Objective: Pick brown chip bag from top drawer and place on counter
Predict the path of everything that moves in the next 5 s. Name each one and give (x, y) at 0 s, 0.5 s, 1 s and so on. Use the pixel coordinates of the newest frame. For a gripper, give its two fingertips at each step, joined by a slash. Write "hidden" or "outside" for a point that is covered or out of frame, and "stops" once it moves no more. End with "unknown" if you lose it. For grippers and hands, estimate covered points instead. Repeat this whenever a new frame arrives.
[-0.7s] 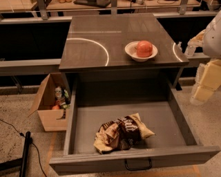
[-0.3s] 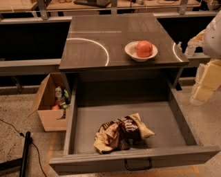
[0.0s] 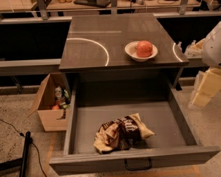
brown chip bag: (122, 133) (122, 133) (122, 133) (122, 133) (122, 133) (122, 133) (122, 133) (122, 133) (122, 133) (121, 134) (120, 129)
robot gripper: (186, 50)/(191, 107) (169, 70)/(179, 125) (156, 81)/(170, 133) (144, 88)/(161, 136) (137, 90)/(154, 135) (132, 90)/(150, 132) (128, 94)/(144, 134) (123, 100)/(137, 137) (117, 108)/(128, 139) (115, 118)/(121, 136) (117, 114)/(121, 127)

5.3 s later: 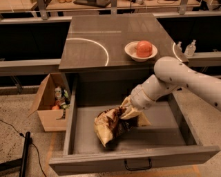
brown chip bag: (120, 123) (127, 105) (132, 88) (125, 72) (117, 55) (110, 50) (102, 44) (96, 43) (92, 42) stops
robot gripper: (120, 109)/(121, 118) (127, 92)/(129, 101) (133, 73)/(134, 83) (126, 56)/(127, 67) (118, 40)/(119, 50) (111, 36)/(112, 44) (104, 31)/(105, 39) (96, 31)/(98, 39) (91, 32)/(93, 39) stops

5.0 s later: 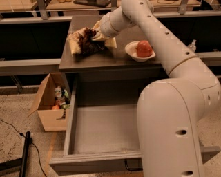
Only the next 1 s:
robot gripper: (91, 31)/(92, 40) (98, 20)/(99, 41) (110, 2)/(106, 47)

